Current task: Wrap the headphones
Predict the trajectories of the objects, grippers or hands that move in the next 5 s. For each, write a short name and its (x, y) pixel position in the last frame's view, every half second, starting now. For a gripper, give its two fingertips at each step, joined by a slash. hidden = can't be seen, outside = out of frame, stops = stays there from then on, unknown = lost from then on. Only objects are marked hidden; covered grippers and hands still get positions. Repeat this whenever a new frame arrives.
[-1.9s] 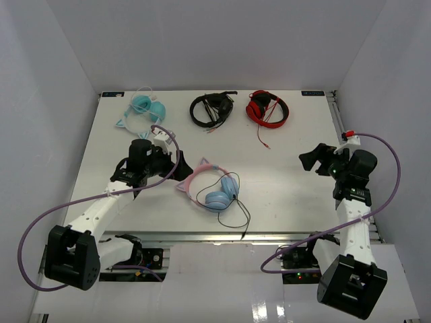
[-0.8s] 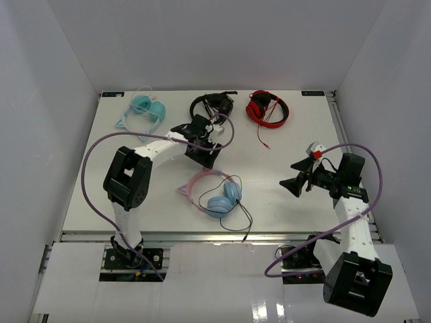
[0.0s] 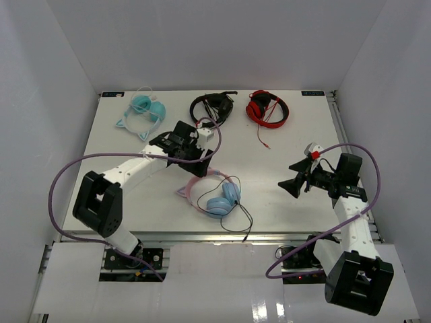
pink and blue cat-ear headphones: (212, 193) (212, 193) (211, 189) (208, 178) (208, 169) (212, 154) (217, 138) (216, 119) (206, 105) (200, 96) (204, 105)
robot's left gripper: (190, 165)/(205, 175) (189, 177)/(200, 184) (197, 179)/(197, 180) (185, 172)/(186, 172) (181, 163)/(182, 164) (187, 144)/(187, 144) (189, 135)/(189, 135) (191, 121)/(192, 121) (182, 115)/(183, 114) (175, 114)/(176, 114) (175, 113)/(176, 112)
robot's right gripper: (278, 182)/(289, 167) (278, 182)/(288, 167) (278, 183)/(288, 167) (261, 175)/(267, 155) (245, 169)/(246, 152) (232, 177)/(234, 161) (224, 166)/(227, 156) (221, 164)/(222, 163) (231, 165)/(231, 165) (244, 155)/(244, 154) (252, 145)/(252, 145)

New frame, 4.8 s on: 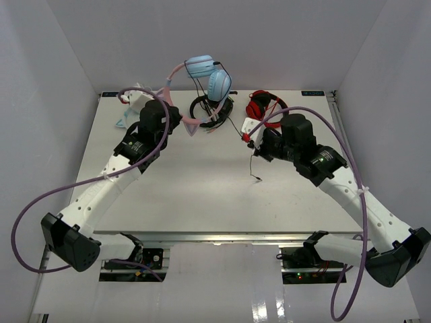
pink and blue cat-ear headphones: (199, 93) (216, 130) (226, 160) (229, 173) (231, 173) (233, 164) (234, 159) (231, 153) (222, 142) (218, 148) (220, 163)
robot's left gripper: (175, 109)/(175, 109) (182, 129)/(183, 128) (201, 157)/(201, 157) (209, 167)/(210, 167) (209, 166)/(210, 166) (209, 157)/(210, 157) (209, 154)/(209, 154) (207, 152)/(207, 152) (196, 149)/(197, 149) (192, 159)/(193, 159) (196, 175)/(197, 175)
robot's right gripper: (248, 144)/(249, 144) (262, 137)/(262, 136) (251, 140)/(251, 139) (245, 148)/(245, 147) (248, 152)/(255, 134) (253, 175)/(257, 155) (246, 173)/(250, 153) (240, 170)/(240, 169) (242, 177)/(242, 177) (249, 168)/(249, 168) (238, 177)/(237, 177)

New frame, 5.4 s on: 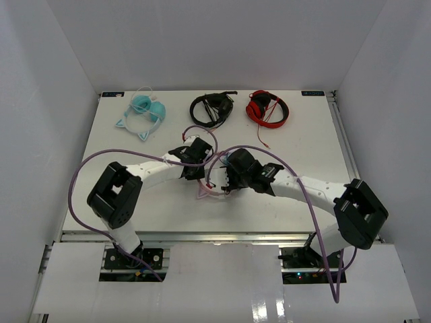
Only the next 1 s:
robot's left gripper: (196, 176)/(200, 176) (189, 164)/(211, 163) (176, 171)/(195, 180)
robot's right gripper: (234, 180)/(233, 172) (246, 175)/(250, 151) (284, 164)/(305, 155)

